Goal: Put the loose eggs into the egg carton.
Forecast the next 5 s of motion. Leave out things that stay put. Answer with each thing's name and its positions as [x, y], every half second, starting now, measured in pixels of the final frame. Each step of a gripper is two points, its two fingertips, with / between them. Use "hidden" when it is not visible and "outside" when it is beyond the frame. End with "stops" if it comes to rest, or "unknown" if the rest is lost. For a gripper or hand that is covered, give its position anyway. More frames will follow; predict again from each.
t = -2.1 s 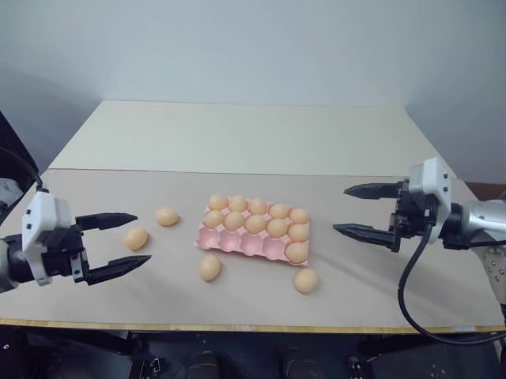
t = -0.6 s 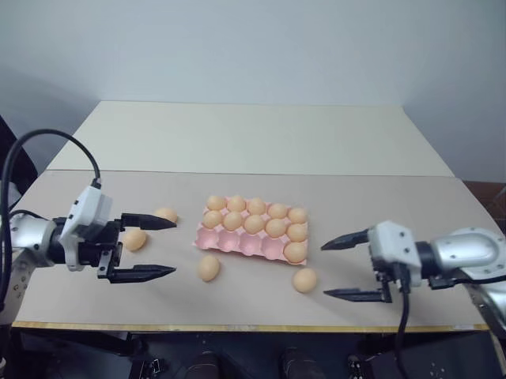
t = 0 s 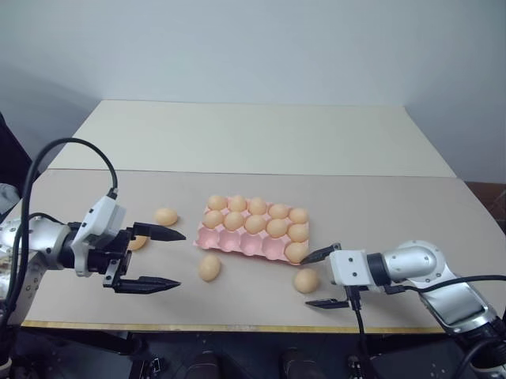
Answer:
light brown egg: [306, 280] [310, 280] [303, 262] [276, 240] [275, 246] stops
light brown egg: [135, 238] [135, 238] [135, 238] [135, 238] [135, 238] [135, 238] [136, 238] [138, 236] [145, 229] [195, 211] [252, 226]
left gripper: [187, 238]/[181, 283] [185, 241]/[181, 286] [182, 233]/[178, 277] [174, 215]/[176, 257] [168, 217]/[171, 257] [149, 218]/[154, 257] [131, 213]/[144, 246] [130, 220]/[147, 243] [147, 218]/[160, 237] [201, 200]/[209, 223] [261, 212]/[265, 238]
right gripper: [300, 263]/[304, 302] [300, 272]/[302, 288] [294, 253]/[295, 270] [270, 228]/[270, 247] [288, 219]/[286, 257] [331, 211]/[329, 252] [352, 205]/[350, 247] [343, 205]/[340, 247] [342, 205]/[337, 248] [338, 201]/[333, 243] [338, 201]/[331, 243]

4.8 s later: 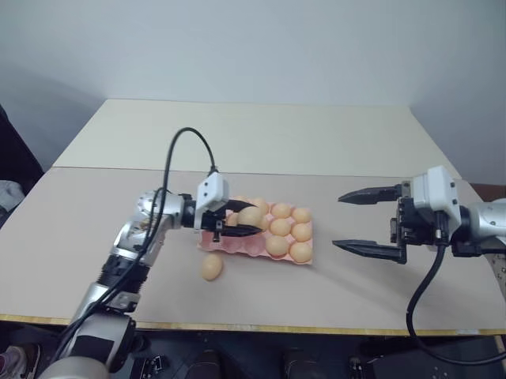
light brown egg: [250, 218] [255, 238] [254, 244] stops
light brown egg: hidden hidden [167, 216] [171, 215] [172, 214] [172, 214] [169, 214] [175, 210] [203, 204] [230, 232] [232, 240]
left gripper: [256, 206]/[263, 230] [268, 221]/[268, 251] [239, 194]/[242, 228] [145, 213]/[155, 248] [110, 216]/[124, 251] [139, 195]/[157, 221] [170, 197]/[184, 216] [183, 201]/[191, 215] [217, 194]/[220, 213] [246, 215]/[246, 241] [212, 200]/[215, 232]
right gripper: [338, 200]/[331, 242] [338, 202]/[331, 245] [333, 198]/[327, 241] [337, 207]/[331, 248] [339, 210]/[334, 250] [338, 208]/[332, 249] [337, 206]/[330, 248] stops

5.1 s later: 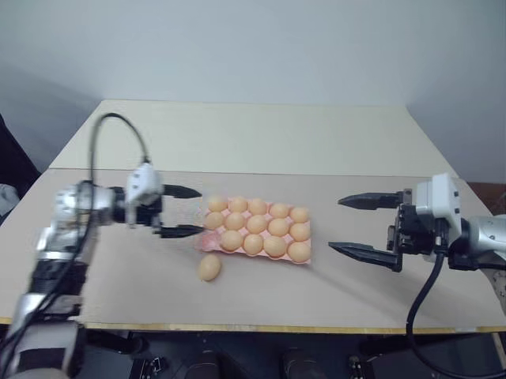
light brown egg: [213, 266] [213, 266] [213, 266] [213, 266] [213, 266] [211, 265] [185, 249] [210, 221] [215, 225] [214, 231] [213, 235]
left gripper: [202, 195]/[206, 229] [119, 219]/[123, 255] [128, 222]/[130, 261] [195, 245]/[200, 276] [205, 254]/[220, 281] [210, 253]/[225, 272] [187, 237]/[199, 258] [212, 209]/[222, 228] [192, 212]/[202, 237] [160, 217]/[169, 247] [134, 220]/[143, 256]
right gripper: [338, 202]/[328, 244] [343, 219]/[339, 260] [346, 220]/[342, 261] [343, 214]/[339, 257] [343, 213]/[338, 256] [343, 210]/[337, 253] [342, 208]/[335, 250] [339, 208]/[331, 249] [341, 208]/[334, 249] [344, 206]/[337, 246] [345, 205]/[339, 243]

